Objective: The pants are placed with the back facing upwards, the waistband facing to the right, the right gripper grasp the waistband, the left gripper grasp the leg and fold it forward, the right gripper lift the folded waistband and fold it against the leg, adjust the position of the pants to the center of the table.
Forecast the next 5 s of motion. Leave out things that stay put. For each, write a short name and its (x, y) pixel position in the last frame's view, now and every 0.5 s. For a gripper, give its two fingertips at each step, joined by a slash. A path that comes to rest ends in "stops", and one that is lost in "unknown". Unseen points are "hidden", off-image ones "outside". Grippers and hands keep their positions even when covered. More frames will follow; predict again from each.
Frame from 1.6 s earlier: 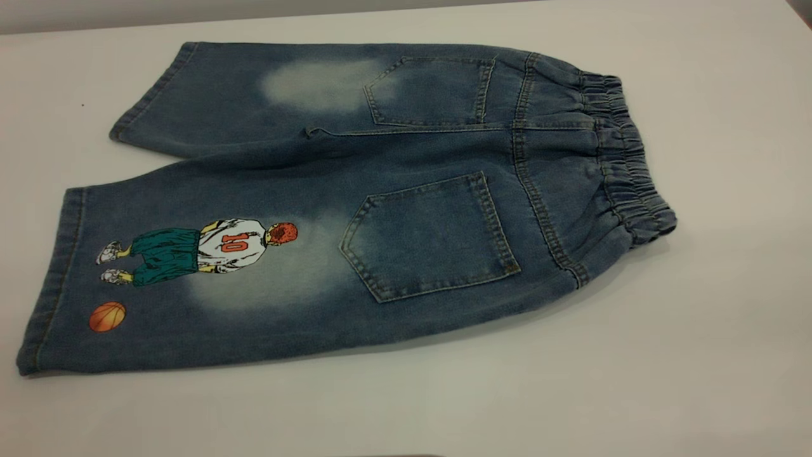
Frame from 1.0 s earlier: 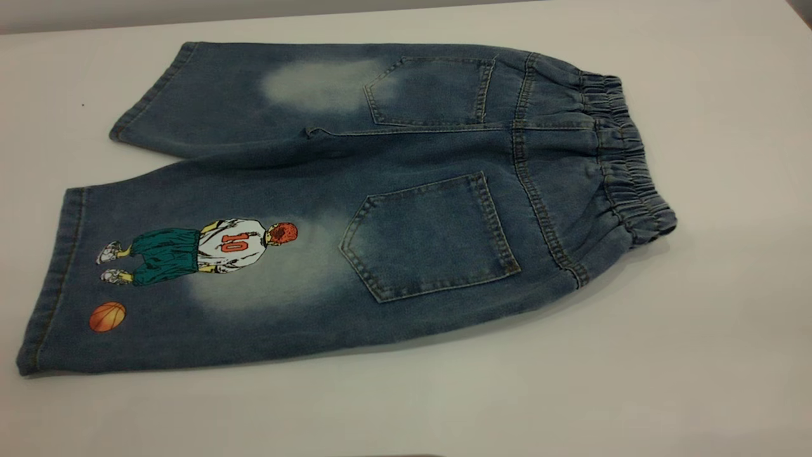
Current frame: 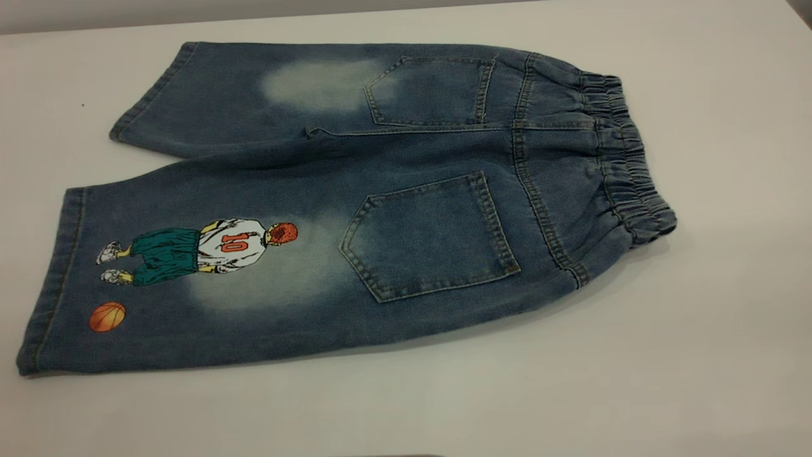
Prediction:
robot's left gripper: outside outside outside outside outside outside outside outside outside/(58, 250) (35, 341)/(96, 327) (37, 329)/(96, 318)
robot's right gripper: outside outside outside outside (705, 105)/(755, 143) (651, 180)/(693, 217) (625, 216)/(662, 251) (627, 229)/(633, 235) (627, 230)/(629, 232) stops

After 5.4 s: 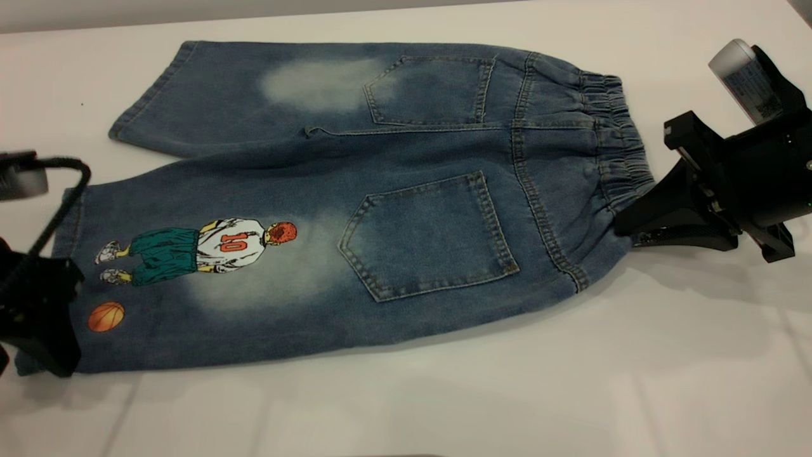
blue denim pants: (348, 201) (348, 201) (347, 201) (344, 200) (342, 173) (341, 128) (342, 98) (389, 93) (414, 85) (430, 82) (435, 81)
robot's left gripper: (31, 360)/(87, 352) (35, 364)/(89, 359) (37, 366)/(82, 363) (62, 373)/(67, 372) (42, 258)/(46, 258) outside/(1, 108) (32, 47)/(36, 46) (140, 39)/(143, 39) (215, 25)/(218, 25) (225, 18)/(229, 18) outside
robot's right gripper: (623, 227)/(626, 230) (623, 227)/(626, 230) (623, 228)/(626, 231) (621, 227)/(623, 230) (612, 177)/(614, 180) (626, 36)/(628, 39) (644, 33)/(647, 36) (665, 37)/(668, 39) (639, 28)/(641, 30) (655, 27)/(662, 31) (641, 15)/(689, 44)

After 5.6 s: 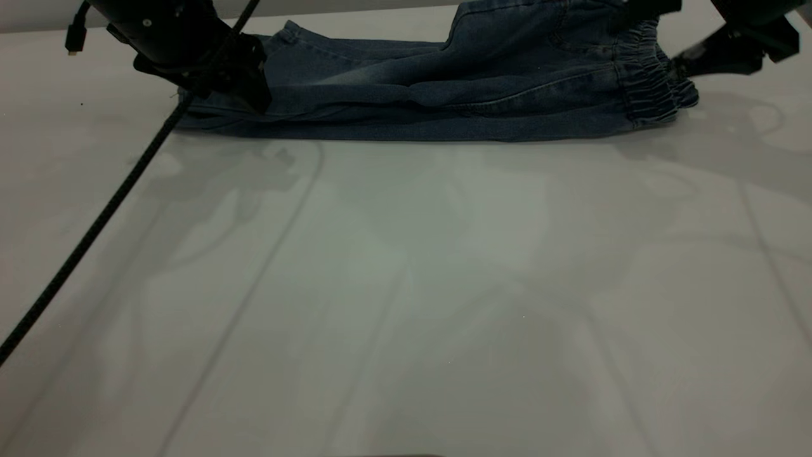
blue denim pants: (441, 79) (441, 78) (436, 76) (424, 71) (414, 67) (410, 68) (414, 78) (409, 91) (396, 102) (370, 110) (355, 115)
robot's left gripper: (229, 85)/(273, 96) (230, 88)/(275, 96) (232, 88)/(278, 94) (238, 88)/(283, 91) (249, 66)/(295, 68) (340, 49)/(382, 53) (403, 87)/(443, 94) (285, 49)/(325, 49) (192, 26)/(235, 22) outside outside
robot's right gripper: (612, 38)/(652, 71) (617, 112)/(657, 143) (611, 78)/(647, 109) (605, 70)/(625, 87) (607, 53)/(611, 56) outside outside outside outside (324, 22)/(329, 23) (264, 36)/(307, 55)

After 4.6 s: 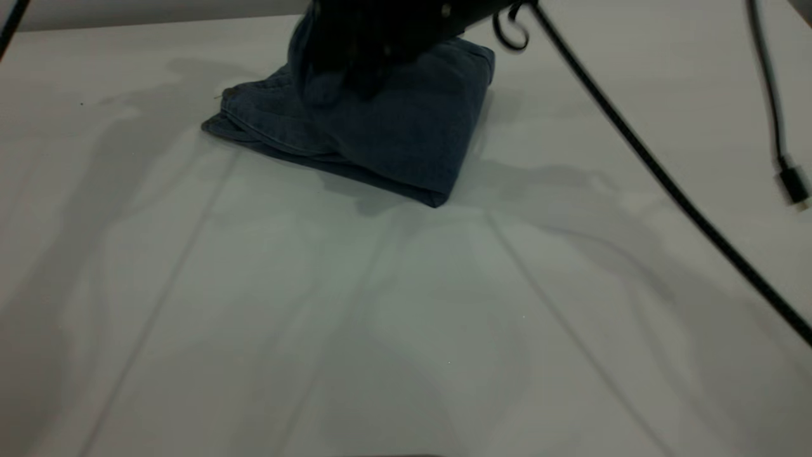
blue denim pants: (365, 112) (352, 115) (351, 116) (350, 118) (357, 120) (368, 122) (377, 123) stops
robot's left gripper: outside outside outside (364, 77)/(377, 110) (371, 122)/(398, 147) (389, 117)/(431, 129) outside outside outside outside outside
robot's right gripper: (320, 49)/(326, 50) (238, 1)/(288, 32) (420, 60)/(462, 80) (548, 66)/(593, 77) (550, 69)/(595, 79) (550, 58)/(594, 69) outside outside outside outside outside

